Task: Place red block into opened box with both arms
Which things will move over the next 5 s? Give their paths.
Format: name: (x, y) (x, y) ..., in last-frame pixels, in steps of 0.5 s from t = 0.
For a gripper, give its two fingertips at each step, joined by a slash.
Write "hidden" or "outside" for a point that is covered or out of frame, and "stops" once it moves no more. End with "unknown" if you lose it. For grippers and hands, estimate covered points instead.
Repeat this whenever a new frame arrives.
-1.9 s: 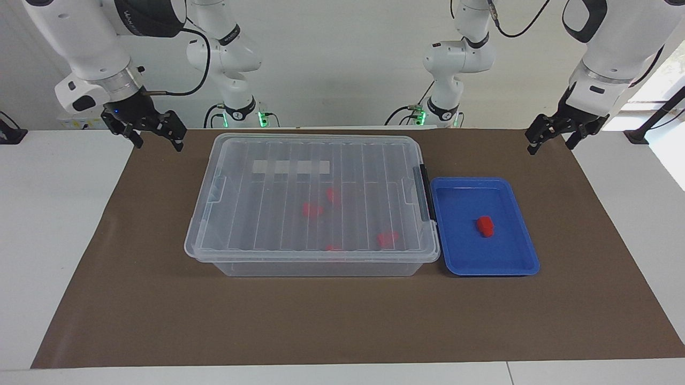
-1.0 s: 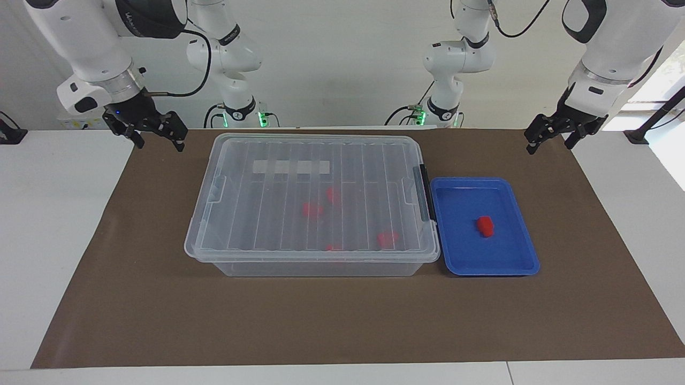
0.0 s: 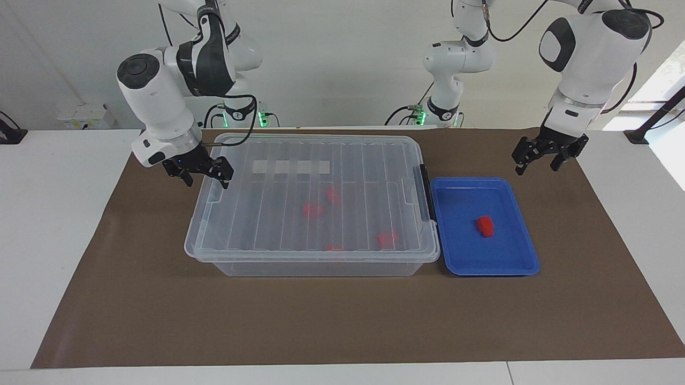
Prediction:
clear plastic lid: (314, 195) (314, 195) (312, 195) (302, 194) (287, 194) (268, 193) (259, 192) (242, 191) (229, 191) (223, 191) (223, 191)
red block: (485, 226) (485, 226) (485, 226) (485, 226) (485, 226) (488, 226) (501, 213) (507, 191) (443, 181) (394, 183) (375, 195)
robot's left gripper: (523, 172)/(555, 168) (504, 197)/(534, 194) (484, 218)/(512, 216) (476, 220)/(502, 218) (482, 222)/(491, 221) (484, 222)/(494, 221) (498, 207)/(509, 206) (502, 185)/(514, 184) (440, 178)/(452, 177) (384, 175)/(396, 174) (367, 190)/(377, 189)
robot's right gripper: (192, 183)/(225, 186) (186, 186)/(218, 188) (182, 187)/(215, 189) (168, 187)/(200, 187) (154, 188)/(187, 187) (136, 186)/(169, 185) (129, 186)/(163, 184) (114, 183)/(148, 180) (99, 179)/(133, 176) (97, 179)/(131, 175) (87, 175)/(123, 172)

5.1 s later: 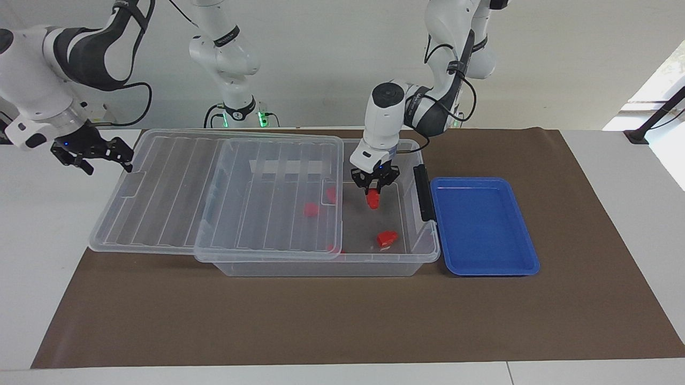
robot's left gripper: (367, 193)/(377, 192) (366, 201)/(382, 200) (365, 196)/(394, 193) (387, 181)/(417, 176) (443, 192)/(474, 188) (499, 190)/(531, 185) (520, 175)/(554, 170) (522, 169)/(555, 164) (521, 164)/(555, 159) stops
robot's right gripper: (89, 173)/(125, 170) (126, 144)/(164, 145) (134, 137)/(171, 138) (146, 143)/(183, 144) (140, 139)/(177, 141) (138, 139)/(175, 141) (137, 140)/(174, 141) (137, 139)/(174, 140) (136, 139)/(174, 140) (106, 154)/(129, 155) (100, 167)/(100, 167)

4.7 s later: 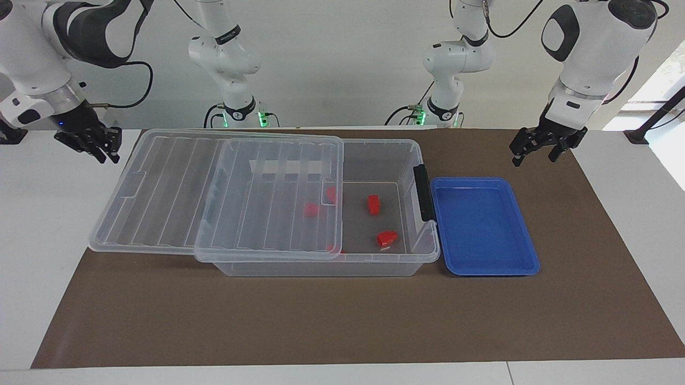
clear plastic lid: (223, 191) (223, 191) (223, 191) (226, 191) (243, 193) (264, 194) (280, 194) (301, 195) (314, 195) stops
robot's right gripper: (102, 160)/(115, 160) (101, 173)/(101, 173) (111, 179)/(111, 179) (122, 183)/(123, 183) (135, 186)/(136, 186) (154, 190)/(154, 190) (169, 194)/(169, 194) (187, 196)/(187, 196) (200, 196)/(201, 196) (203, 196)/(203, 196) (189, 186)/(194, 187)

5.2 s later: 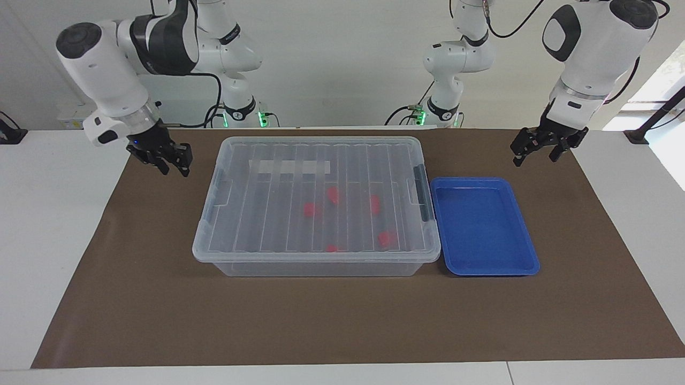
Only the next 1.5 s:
robot's right gripper: (169, 173)/(186, 174) (136, 148)/(172, 152) (129, 149)/(166, 154) (127, 148)/(164, 153)

